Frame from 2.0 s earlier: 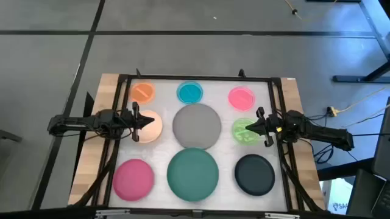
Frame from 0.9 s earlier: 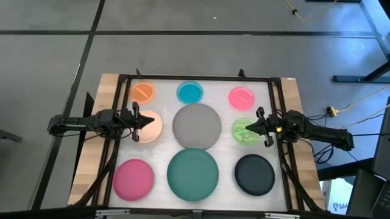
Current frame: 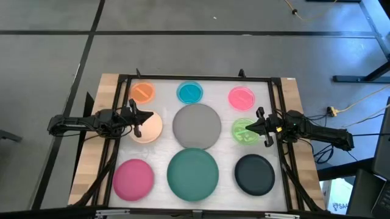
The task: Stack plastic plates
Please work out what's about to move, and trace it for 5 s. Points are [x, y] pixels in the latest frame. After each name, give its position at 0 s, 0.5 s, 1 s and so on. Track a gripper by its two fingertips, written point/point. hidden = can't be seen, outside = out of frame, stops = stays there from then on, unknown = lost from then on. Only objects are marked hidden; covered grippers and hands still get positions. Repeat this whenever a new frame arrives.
large teal-green plate: [193, 175] [193, 175] [193, 175] [193, 175] [193, 175] [193, 175] [194, 175] [199, 178] [204, 181] [204, 172] [197, 141]
robot's right gripper: [246, 128]/[246, 128] [247, 122]/[247, 122] [236, 114]/[236, 114] [216, 125]/[216, 125] [204, 139]/[204, 138] [208, 157]/[208, 152] [210, 159]/[211, 155] [210, 160]/[211, 156] [211, 158]/[211, 158] [209, 147]/[209, 147] [208, 118]/[208, 118]

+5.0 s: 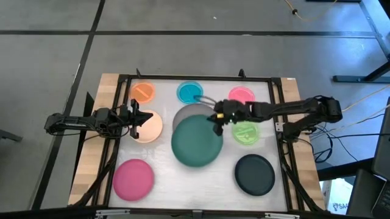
large teal-green plate: [197, 141] [196, 125] stops
dark navy plate: [255, 175] [255, 175] [255, 175] [255, 175] [255, 175] [255, 175] [254, 175] [254, 175] [242, 176] [216, 155] [199, 132]
robot's right gripper: [208, 118]/[208, 118] [208, 108]/[208, 107] [208, 110]/[210, 108] [213, 114]/[216, 108] [238, 147]/[238, 140] [253, 156]/[253, 149] [252, 158]/[253, 153] [252, 155]/[252, 155] [243, 156]/[243, 156] [224, 136]/[224, 136] [208, 116]/[208, 116]

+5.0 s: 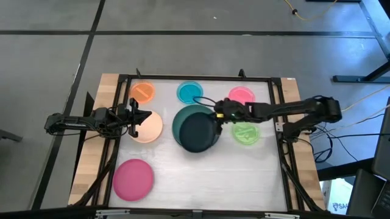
magenta plate: [133, 179] [133, 179] [133, 179] [133, 179] [133, 179] [133, 179] [133, 179] [133, 180] [136, 183] [147, 178] [172, 152]
robot's left gripper: [152, 113]/[152, 113] [152, 113]/[152, 117] [157, 115]/[157, 121] [164, 125]/[163, 132] [161, 145]/[161, 152] [144, 170]/[144, 177] [139, 166]/[139, 174] [140, 157]/[140, 164] [138, 162]/[138, 166] [144, 161]/[144, 162] [164, 133]/[164, 133]
robot's right gripper: [208, 116]/[208, 116] [206, 114]/[206, 114] [204, 120]/[206, 114] [205, 140]/[204, 132] [210, 156]/[207, 148] [210, 158]/[208, 149] [210, 156]/[208, 147] stops

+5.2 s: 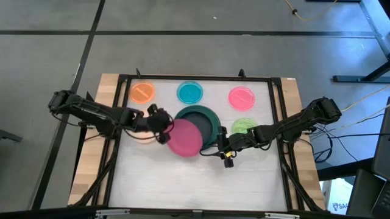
magenta plate: [183, 137] [189, 128] [192, 127] [194, 128] stops
peach plate: [146, 126] [146, 126] [146, 126] [146, 126] [146, 126] [146, 126] [146, 125] [150, 122] [163, 122] [185, 125] [193, 126]
robot's left gripper: [173, 122]/[173, 122] [177, 112]/[177, 112] [180, 115]/[180, 115] [178, 115]/[180, 120] [160, 131]/[162, 136] [153, 138]/[155, 142] [152, 137]/[154, 141] [153, 138]/[153, 138] [163, 135]/[163, 136] [187, 144]/[187, 145] [189, 141]/[189, 141]

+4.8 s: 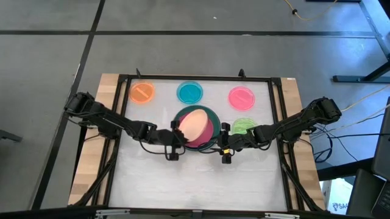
small translucent lime plate: [246, 131] [246, 131] [246, 131] [246, 131] [246, 131] [244, 128] [233, 124] [221, 119] [200, 124] [196, 126] [198, 127]
robot's left gripper: [190, 141]/[190, 142] [188, 140]/[187, 142] [187, 143]/[186, 149] [180, 152]/[179, 157] [178, 148]/[178, 153] stops
robot's right gripper: [210, 148]/[211, 140] [210, 148]/[211, 140] [213, 147]/[214, 139] [233, 143]/[235, 136] [236, 143]/[239, 136] [237, 138]/[238, 136] [239, 134]/[239, 134] [224, 129]/[224, 129] [203, 135]/[203, 135] stops

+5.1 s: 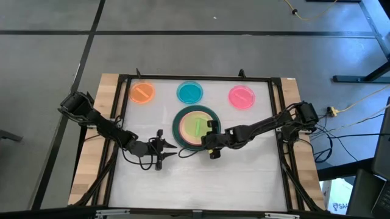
small translucent pink plate: [241, 97] [241, 97] [241, 97] [241, 97] [240, 97] [236, 96] [228, 97] [210, 108] [200, 122] [198, 126] [197, 127]
robot's right gripper: [203, 138]/[203, 137] [208, 138]/[208, 131] [226, 117]/[227, 111] [235, 111]/[238, 106] [238, 109]/[240, 106] [238, 108]/[239, 108] [227, 105]/[227, 105] [213, 118]/[213, 118] [203, 134]/[203, 134] [203, 136]/[203, 135] [206, 136]/[206, 129]

